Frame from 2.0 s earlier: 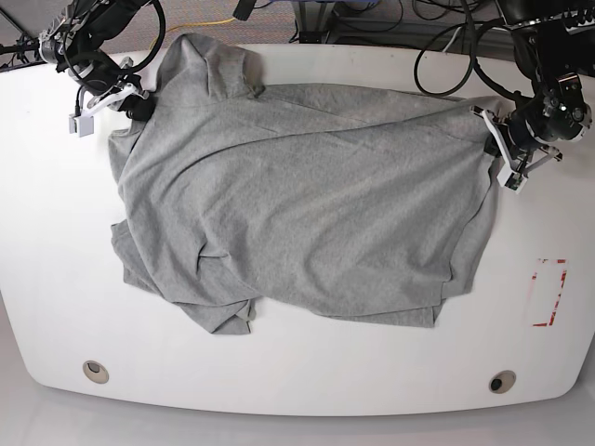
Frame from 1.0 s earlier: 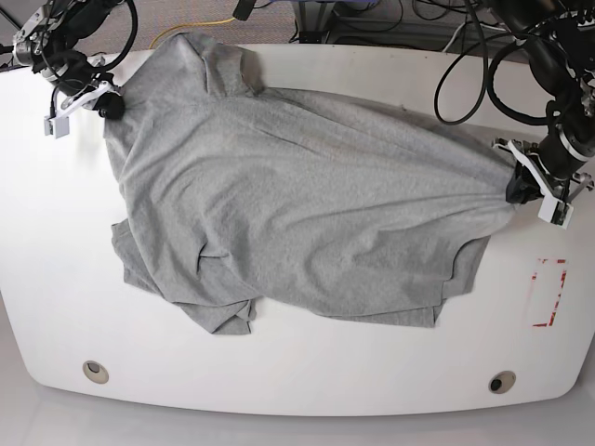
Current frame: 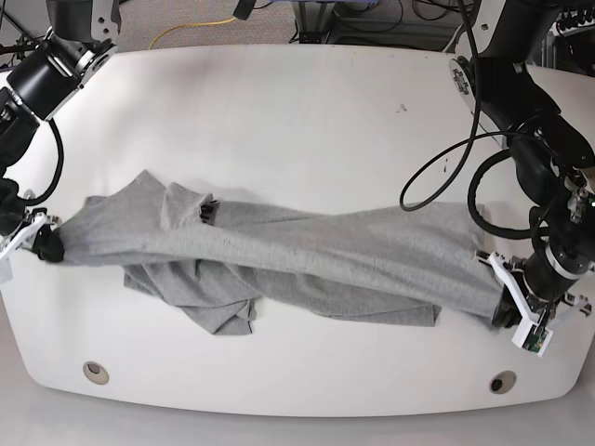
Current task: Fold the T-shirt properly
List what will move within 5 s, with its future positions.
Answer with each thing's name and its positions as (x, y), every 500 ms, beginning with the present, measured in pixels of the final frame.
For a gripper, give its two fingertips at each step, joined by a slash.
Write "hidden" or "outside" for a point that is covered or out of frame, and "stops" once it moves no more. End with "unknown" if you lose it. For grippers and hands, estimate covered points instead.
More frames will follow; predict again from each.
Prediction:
grey T-shirt: (284, 257) (293, 307) (297, 348) (302, 368) (292, 341) (265, 289) (270, 245) (276, 216) (284, 210) (289, 207) (289, 207)
robot's left gripper: (503, 331)/(502, 331) (531, 413)/(530, 413) outside outside (554, 440)/(553, 440) (517, 328)/(516, 327) (492, 212)/(491, 212) (489, 156)/(488, 155) (502, 150)/(501, 150) (511, 154)/(511, 153) (511, 154)/(510, 153)
robot's right gripper: (55, 262)/(54, 262) (47, 347)/(46, 347) (34, 431)/(33, 431) outside (23, 439)/(21, 439) (45, 322)/(44, 322) (56, 224)/(55, 223) (91, 165)/(90, 165) (106, 156)/(105, 156) (93, 154)/(74, 139) (114, 146)/(99, 130)

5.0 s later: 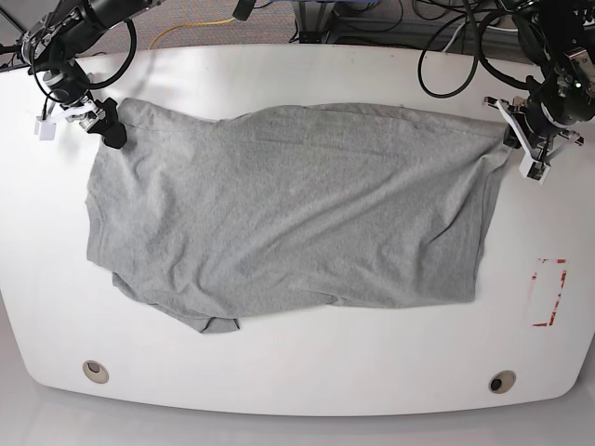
grey T-shirt: (289, 207) (289, 207) (286, 200) (277, 197) (267, 216) (283, 266) (305, 324) (310, 374) (303, 355) (287, 292) (283, 232)
robot's left gripper: (511, 154)/(510, 153) (511, 154)/(510, 153) (506, 161)/(505, 160) (511, 132)/(511, 132) (522, 241)/(521, 240) (520, 343)/(519, 343) (562, 440)/(561, 440) outside outside (545, 335)/(544, 334) (542, 209)/(541, 209)
robot's right gripper: (114, 146)/(99, 130) (137, 163)/(123, 150) (126, 141)/(125, 141) (115, 108)/(115, 108) (98, 184)/(97, 184) (100, 284)/(99, 284) (77, 389)/(77, 389) outside (52, 415)/(51, 416) (73, 296)/(72, 296) (93, 203)/(92, 203)

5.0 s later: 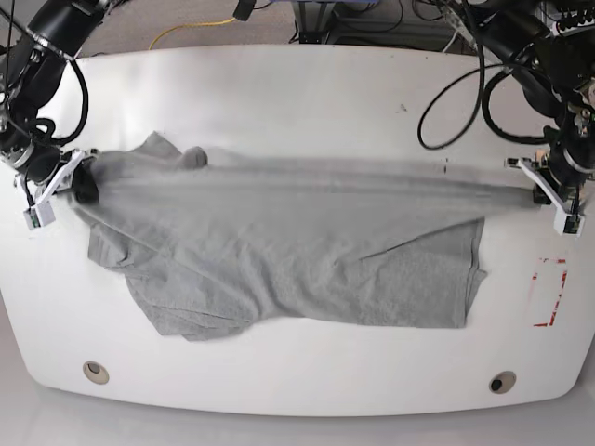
grey T-shirt: (284, 234) (274, 201) (274, 192) (274, 192) (274, 192) (280, 183) (294, 163) (288, 169) (284, 174) (280, 179) (279, 181)
robot's left gripper: (541, 217)/(540, 217) (555, 106)/(554, 106) (531, 146)/(518, 142) (498, 140)/(474, 132) (477, 130)/(454, 120) (489, 123)/(488, 123) (525, 106)/(524, 106) (535, 146)/(533, 145) (533, 162)/(532, 162) (518, 167)/(517, 167) (504, 169)/(496, 167)
robot's right gripper: (93, 209)/(92, 209) (112, 125)/(112, 125) (110, 127)/(110, 127) (110, 132)/(109, 132) (109, 132)/(108, 132) (116, 128)/(116, 128) (135, 95)/(135, 95) (132, 90)/(131, 90) (124, 130)/(124, 130) (119, 154)/(118, 154) (119, 164)/(97, 157)

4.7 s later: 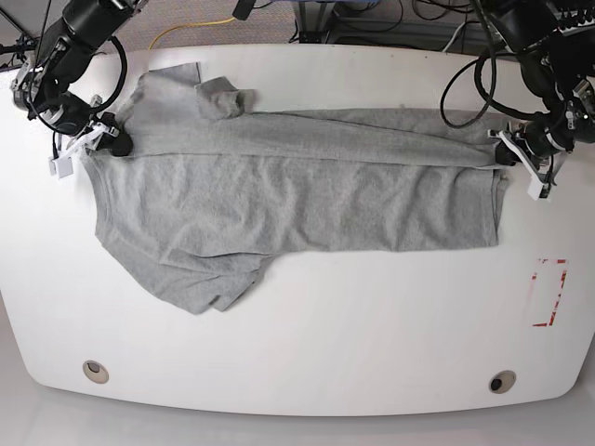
robot's left gripper: (506, 173)/(505, 173) (505, 169)/(496, 167) (504, 168)/(496, 166) (507, 168)/(499, 167) (506, 168)/(498, 167) (512, 161)/(504, 159) (513, 161)/(505, 159) (514, 162)/(506, 160) (524, 189)/(505, 186) (542, 202)/(523, 200) (547, 197)/(527, 193)
robot's right gripper: (120, 160)/(117, 159) (104, 164)/(77, 156) (122, 111)/(99, 100) (149, 106)/(140, 102) (141, 104)/(141, 104) (118, 169)/(118, 169) (132, 216)/(132, 216) (128, 224)/(116, 220) (105, 277)/(82, 263) (148, 306)/(115, 300) (177, 291)/(143, 289)

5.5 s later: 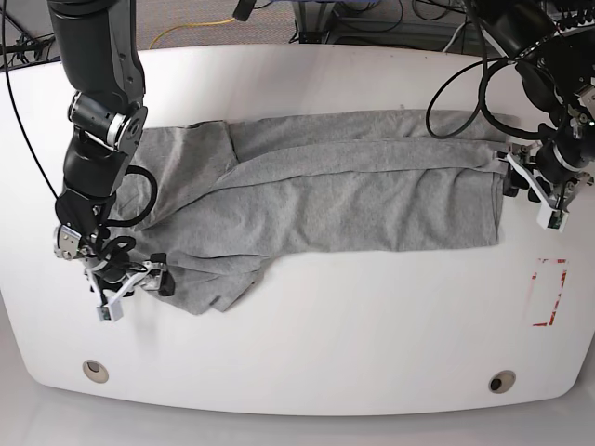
grey T-shirt: (283, 191) (283, 191) (283, 191) (280, 191) (279, 190) (276, 186) (292, 153) (297, 143) stops
robot's left gripper: (533, 207)/(511, 202) (526, 185)/(505, 180) (518, 163)/(497, 158) (522, 168)/(501, 163) (499, 156)/(472, 149) (477, 144)/(475, 144) (512, 108)/(510, 107) (527, 112)/(506, 104) (548, 142)/(525, 135) (557, 143)/(534, 137) (567, 140)/(543, 135)
robot's right gripper: (169, 291)/(135, 289) (127, 232)/(87, 235) (109, 177)/(72, 175) (107, 171)/(89, 169) (105, 171)/(93, 170) (101, 163)/(99, 162) (118, 117)/(116, 117) (135, 117)/(94, 120) (126, 196)/(87, 196) (141, 251)/(110, 250) (173, 254)/(145, 252)

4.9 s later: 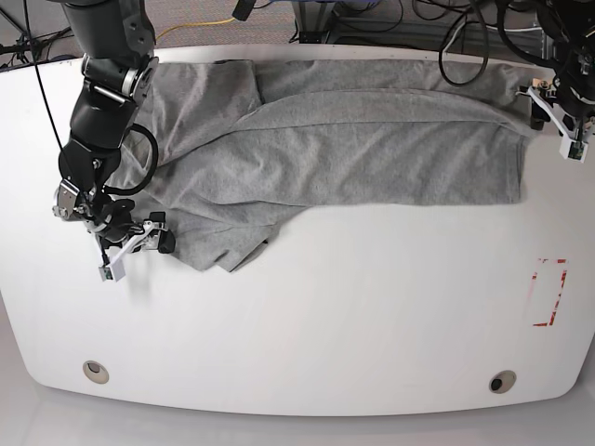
grey T-shirt: (297, 143) (297, 143) (297, 143) (298, 142) (298, 142) (298, 142) (298, 142) (303, 157) (302, 164) (302, 153) (305, 141)
robot's left gripper: (561, 141)/(538, 135) (575, 168)/(551, 165) (555, 194)/(535, 196) (524, 219)/(504, 219) (537, 217)/(517, 219) (535, 209)/(516, 211) (516, 221)/(505, 223) (529, 253)/(527, 253) (521, 244)/(520, 243) (538, 218)/(536, 218) (534, 181)/(532, 181)
robot's right gripper: (169, 253)/(141, 251) (193, 258)/(165, 256) (188, 251)/(186, 251) (194, 247)/(191, 247) (192, 247)/(189, 248) (191, 247)/(188, 247) (187, 249)/(185, 250) (176, 267)/(175, 267) (150, 270)/(149, 270) (129, 219)/(127, 219) (141, 152)/(138, 153)

